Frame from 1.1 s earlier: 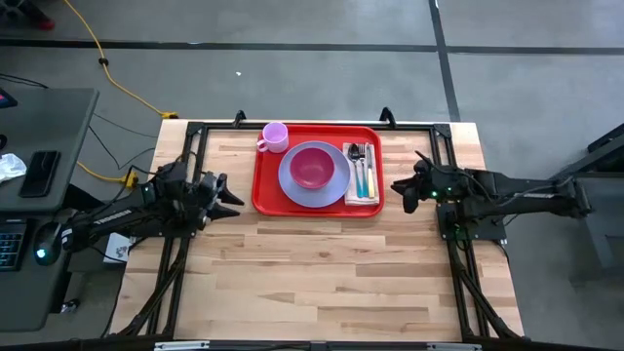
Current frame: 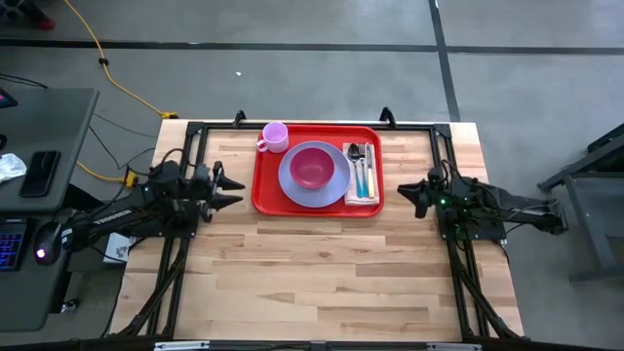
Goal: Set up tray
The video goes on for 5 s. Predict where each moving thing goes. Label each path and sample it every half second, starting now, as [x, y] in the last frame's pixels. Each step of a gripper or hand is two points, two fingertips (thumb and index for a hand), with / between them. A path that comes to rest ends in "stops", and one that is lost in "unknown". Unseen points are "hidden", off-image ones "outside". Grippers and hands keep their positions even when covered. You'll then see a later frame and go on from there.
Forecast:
human hand: outside outside outside outside outside outside outside outside [0, 308]/[7, 297] [8, 288]/[19, 273] [21, 255]/[38, 232]
robot's left gripper: [245, 187]/[242, 198] [244, 181]/[246, 191] [248, 176]/[250, 185] [247, 171]/[249, 181] [249, 177]/[250, 187] [249, 180]/[251, 190] [250, 182]/[251, 192] [251, 196]/[249, 207] stops

